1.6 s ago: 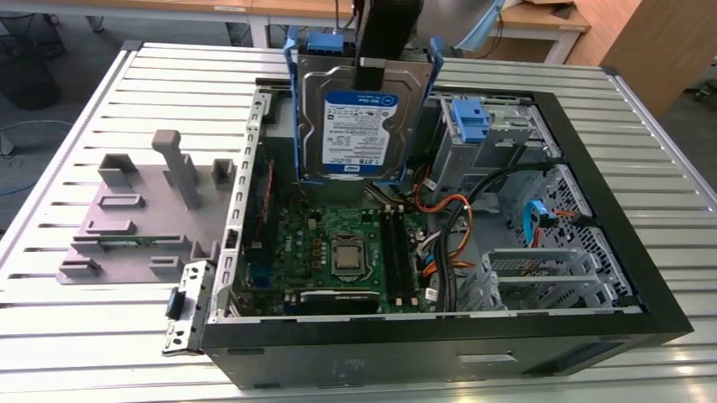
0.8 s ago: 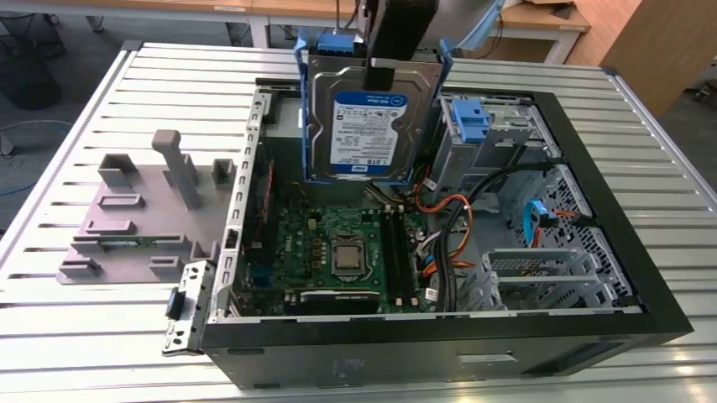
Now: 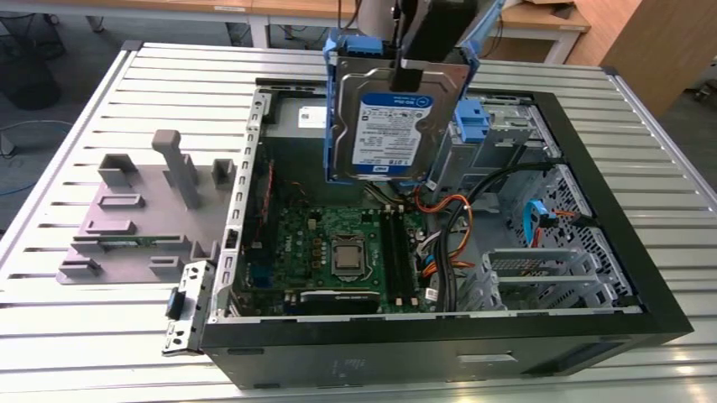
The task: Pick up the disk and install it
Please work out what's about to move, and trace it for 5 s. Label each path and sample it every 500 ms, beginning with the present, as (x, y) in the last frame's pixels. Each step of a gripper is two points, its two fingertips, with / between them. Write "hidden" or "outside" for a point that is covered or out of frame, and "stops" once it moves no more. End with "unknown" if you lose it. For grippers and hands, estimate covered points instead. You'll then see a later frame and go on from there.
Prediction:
hard drive in blue caddy: (393, 118) (407, 118) (422, 119) (439, 120) (451, 120) (454, 121) (455, 122) (456, 123) (456, 124) (457, 126) (458, 130)
black robot gripper: (404, 91)/(403, 83) (420, 91)/(418, 84) (436, 92)/(434, 84) (455, 93)/(453, 85) (469, 94)/(466, 86) (472, 94)/(470, 86) (473, 95)/(471, 87) (474, 96)/(472, 89) (474, 97)/(472, 89) (475, 100)/(473, 92) (476, 104)/(474, 96)

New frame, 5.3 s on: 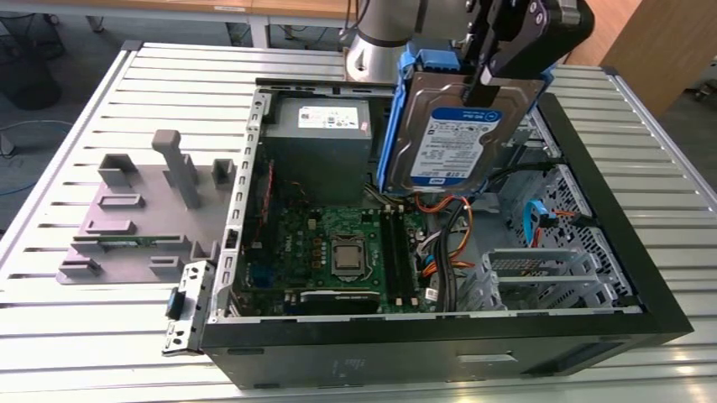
hard drive in blue caddy: (458, 132) (460, 139) (462, 146) (465, 154) (467, 160) (468, 167) (469, 169) (470, 170) (470, 172) (471, 176) (473, 181)
black robot gripper: (477, 106)/(475, 98) (480, 113)/(478, 106) (483, 121)/(480, 113) (487, 128)/(483, 120) (489, 136)/(486, 127) (491, 144)/(488, 135) (492, 147)/(489, 138) (493, 148)/(490, 139) (494, 149)/(490, 140) (495, 153)/(491, 144) (497, 159)/(494, 150)

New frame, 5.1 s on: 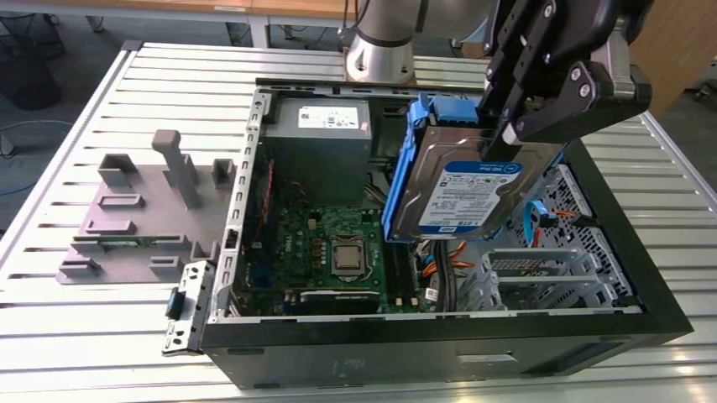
hard drive in blue caddy: (473, 181) (474, 182) (474, 183) (474, 184) (474, 184) (474, 185) (475, 186) (475, 188) (477, 193) (478, 198) (480, 200)
black robot gripper: (497, 160)/(494, 151) (497, 161)/(494, 152) (498, 162)/(494, 153) (499, 163)/(495, 154) (499, 164)/(495, 155) (499, 165)/(495, 156) (499, 166)/(495, 157) (499, 168)/(496, 159) (501, 174)/(498, 163) (503, 179)/(500, 169) (506, 181)/(502, 171)

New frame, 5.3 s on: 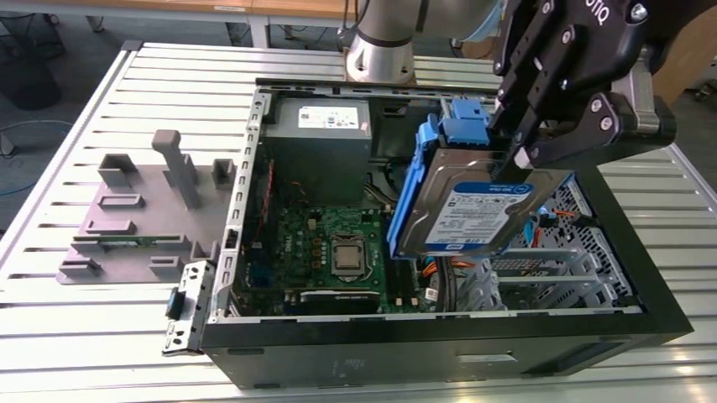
hard drive in blue caddy: (482, 200) (491, 201) (501, 201) (511, 201) (523, 202) (536, 203) (552, 203) (567, 204) (584, 204) (592, 205) (596, 208)
black robot gripper: (507, 182)/(504, 172) (518, 183)/(515, 173) (529, 183)/(525, 173) (540, 184)/(536, 174) (555, 184)/(550, 174) (569, 185)/(563, 175) (588, 186)/(582, 176) (606, 187)/(600, 177) (625, 188)/(619, 178) (635, 189)/(628, 179) (639, 192)/(632, 182)

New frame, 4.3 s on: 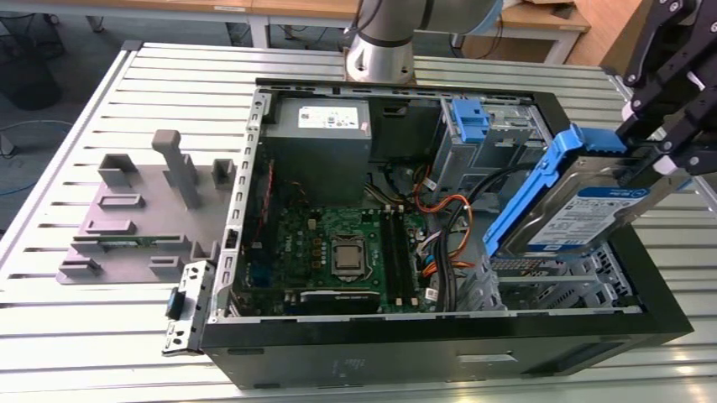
hard drive in blue caddy: (590, 204) (595, 207) (597, 209) (598, 211) (599, 213) (599, 214) (599, 215) (598, 217) stops
black robot gripper: (633, 188)/(626, 178) (637, 191)/(630, 181) (640, 194)/(633, 183) (640, 196)/(633, 186) (641, 198)/(634, 188) (642, 201)/(635, 191) (641, 202)/(634, 192) (640, 203)/(634, 193) stops

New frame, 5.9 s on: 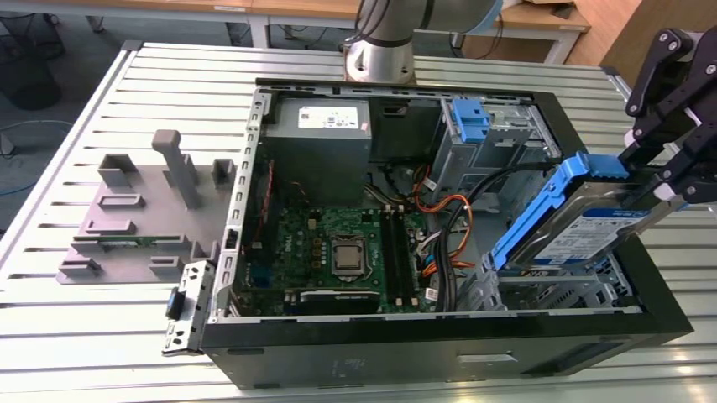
hard drive in blue caddy: (593, 222) (593, 222) (593, 222) (593, 222) (591, 223) (590, 224) (589, 225) (585, 230) (580, 234) (576, 239) (571, 243)
black robot gripper: (635, 209)/(629, 199) (635, 209)/(629, 199) (635, 209)/(629, 199) (635, 209)/(629, 199) (633, 211)/(626, 201) (632, 212)/(625, 202) (632, 213)/(625, 203) (626, 218)/(620, 208) (620, 223)/(614, 213) (614, 229)/(608, 219) (608, 234)/(603, 224)

